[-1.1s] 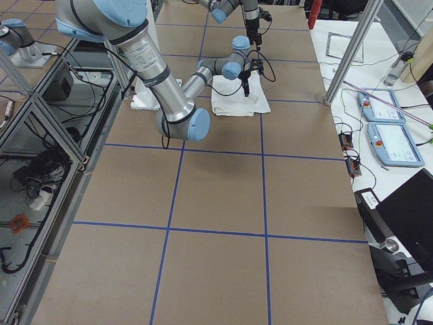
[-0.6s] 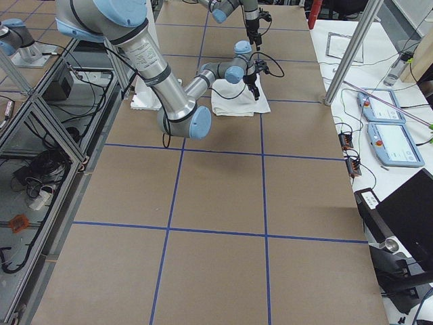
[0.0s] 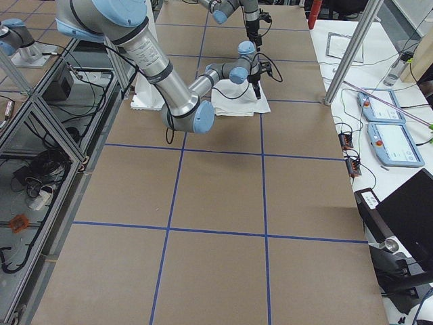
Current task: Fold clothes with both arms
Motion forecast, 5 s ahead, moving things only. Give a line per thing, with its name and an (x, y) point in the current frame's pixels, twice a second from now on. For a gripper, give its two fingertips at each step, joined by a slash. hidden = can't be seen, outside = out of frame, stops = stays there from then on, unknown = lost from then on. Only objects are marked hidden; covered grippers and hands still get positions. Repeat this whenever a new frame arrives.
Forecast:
robot's left gripper: (252, 46)/(258, 52) (252, 46)/(258, 52) (252, 46)/(258, 52) (252, 47)/(258, 52) (252, 47)/(258, 52) (252, 47)/(258, 52) (252, 46)/(258, 52) (257, 39)/(261, 45) (265, 16)/(266, 23) outside/(261, 1) outside
robot's right gripper: (257, 89)/(259, 99) (257, 93)/(258, 102) (256, 96)/(257, 103) (257, 99)/(257, 101) (260, 101)/(260, 101) (263, 104)/(263, 104) (272, 101)/(272, 107) (290, 102)/(293, 114) (304, 129)/(312, 144) (299, 161)/(309, 181) (269, 176)/(276, 198)

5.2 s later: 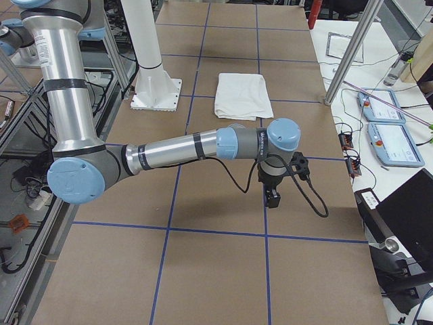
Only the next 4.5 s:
robot's right gripper: (261, 183)/(268, 206) (253, 203)/(256, 227) (251, 204)/(253, 228) (249, 203)/(249, 226) (246, 202)/(243, 226) (245, 201)/(242, 225) (244, 202)/(242, 225) stops

